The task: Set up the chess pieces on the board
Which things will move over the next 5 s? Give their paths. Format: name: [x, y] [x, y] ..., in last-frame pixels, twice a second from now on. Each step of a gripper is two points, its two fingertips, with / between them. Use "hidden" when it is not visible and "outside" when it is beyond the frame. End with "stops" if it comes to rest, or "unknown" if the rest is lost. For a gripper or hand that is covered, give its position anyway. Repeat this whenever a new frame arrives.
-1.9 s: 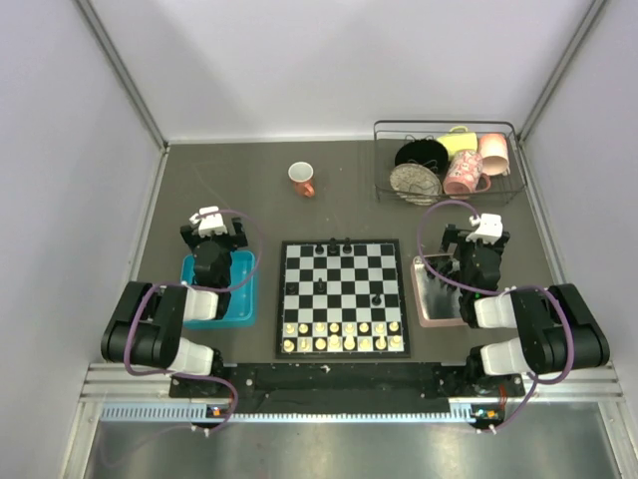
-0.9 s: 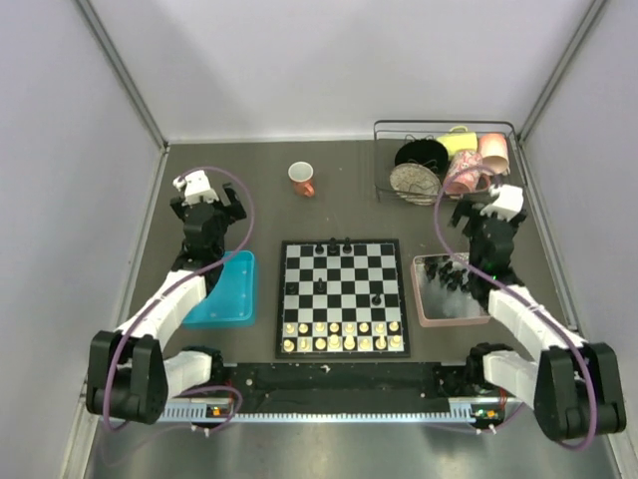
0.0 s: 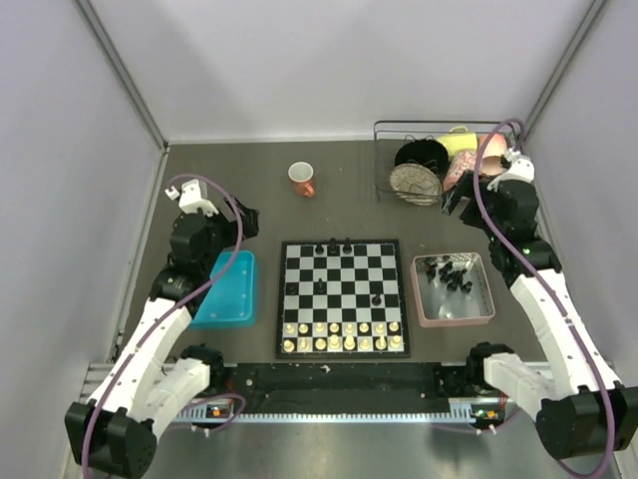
black chess piece: [452, 286] [452, 286] [452, 286] [452, 286] [452, 286] [452, 286] [450, 284] [444, 268] [419, 262] [382, 263] [378, 248]
robot's left gripper: [227, 220]/[256, 211] [250, 245]/[282, 244] [246, 255]/[278, 254] [247, 258]/[278, 258] [248, 260]/[279, 260] [248, 260]/[279, 260] [249, 261]/[279, 261] [250, 262]/[280, 262] stops
robot's right gripper: [443, 193]/[475, 203] [412, 229]/[446, 234] [442, 255]/[463, 263] [448, 276]/[460, 282] [454, 278]/[464, 283] [455, 281]/[459, 284] [456, 282]/[459, 283] [460, 268]/[463, 269] [416, 253]/[418, 253] [385, 260]/[388, 260] [378, 243]/[381, 243]

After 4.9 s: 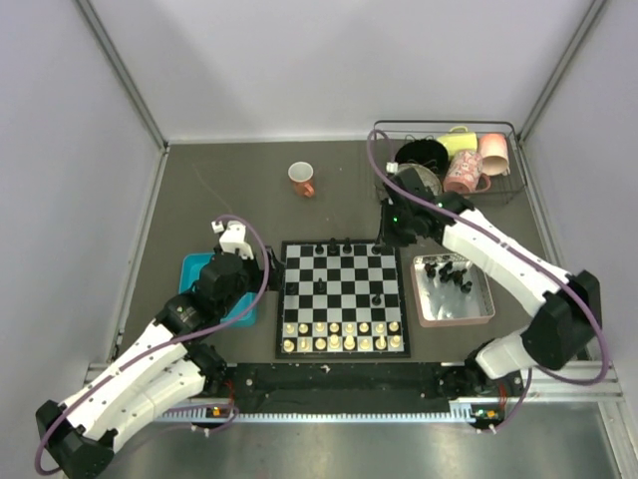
black chess piece: [378, 249] [376, 244] [373, 238] [369, 238] [368, 240] [368, 240] [369, 240] [365, 243] [362, 245] stops
robot's right gripper: [378, 244]/[381, 244] [376, 240]/[379, 241] [376, 229]/[378, 229] [367, 235]/[369, 235] [365, 238]/[368, 238] [366, 237]/[369, 237] [367, 237]/[370, 236] [365, 241]/[368, 241] [361, 243]/[364, 243] stops

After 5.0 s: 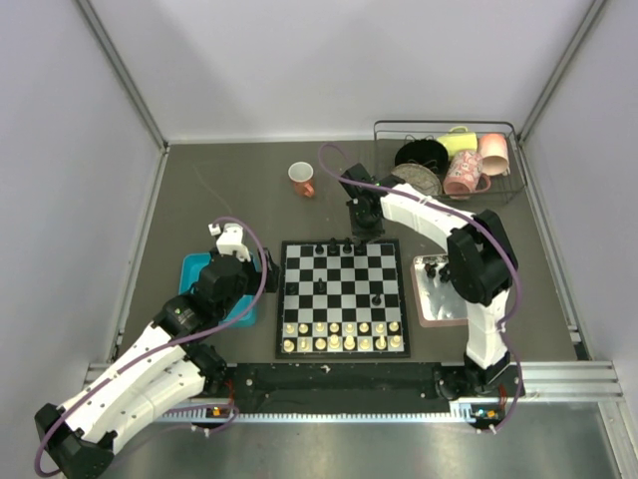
black chess pawn: [430, 270] [430, 270] [430, 270] [430, 270] [430, 270] [430, 270] [431, 270] [431, 270] [430, 253] [396, 241] [361, 241]
robot's right gripper: [357, 244]/[363, 243] [355, 245]/[363, 244] [365, 224]/[383, 223] [426, 266]/[440, 268] [427, 268]/[438, 271] [429, 267]/[437, 269] [431, 269]/[436, 270] [434, 268]/[436, 268] [436, 250]/[438, 250] [394, 239]/[397, 239] [359, 241]/[361, 240]

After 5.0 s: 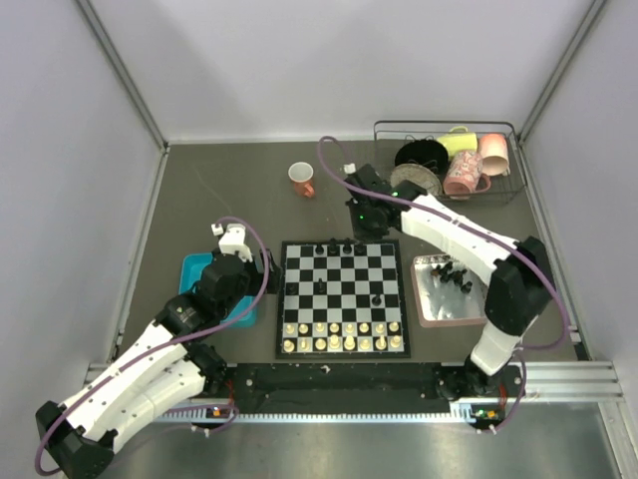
black chess pawn: [359, 241] [336, 245] [337, 246] [338, 247] [336, 254] [332, 256] [333, 261] stops
robot's right gripper: [357, 241]/[359, 241] [335, 246]/[337, 245] [335, 246]/[338, 245] [335, 246]/[338, 245] [335, 252]/[337, 251] [330, 254]/[332, 253] [331, 258]/[333, 258] [332, 258]/[334, 258] [329, 259]/[335, 257] [327, 259]/[338, 256] [360, 246]/[378, 245]

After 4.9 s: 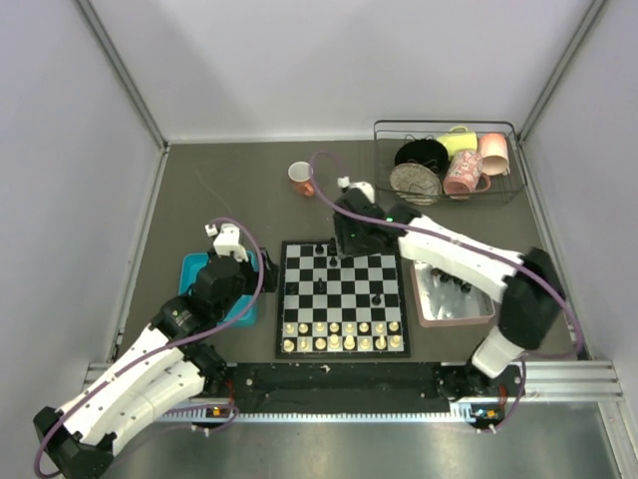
black chess pawn: hidden [444, 270] hidden hidden hidden [444, 269] [445, 266] [437, 253] [380, 241] [358, 253] [347, 260]
robot's right gripper: [343, 251]/[360, 248] [423, 260]/[440, 265] [437, 268]/[452, 272] [440, 270]/[451, 273] [443, 270]/[447, 271] [444, 267]/[446, 268] [447, 267]/[449, 267] [439, 256]/[442, 257] [379, 241]/[382, 241] [352, 256]/[355, 256] [348, 259]/[350, 258]

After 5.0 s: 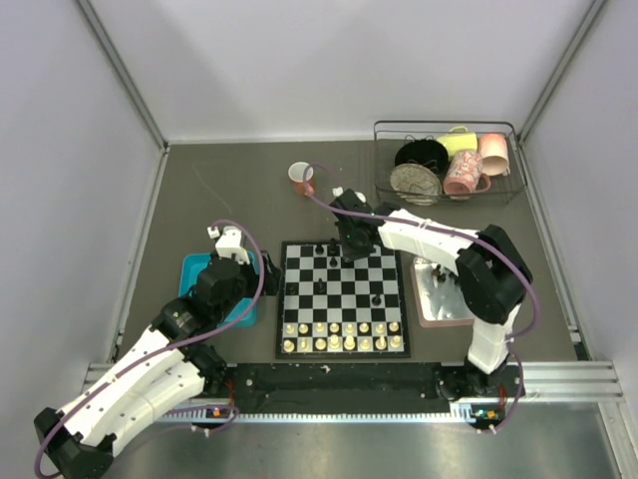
black chess piece: [442, 277] [442, 277] [442, 277] [442, 277] [442, 277] [442, 277] [442, 277] [442, 277] [442, 277] [444, 275] [412, 256]
robot's right gripper: [348, 259]/[350, 258] [348, 260]/[350, 259] [348, 260]/[350, 260] [347, 261]/[349, 260] [343, 262]/[351, 261] [343, 258]/[355, 255] [432, 260]/[445, 263] [439, 272]/[447, 275] [443, 274]/[448, 276] [446, 274]/[447, 275] [433, 243]/[434, 243]

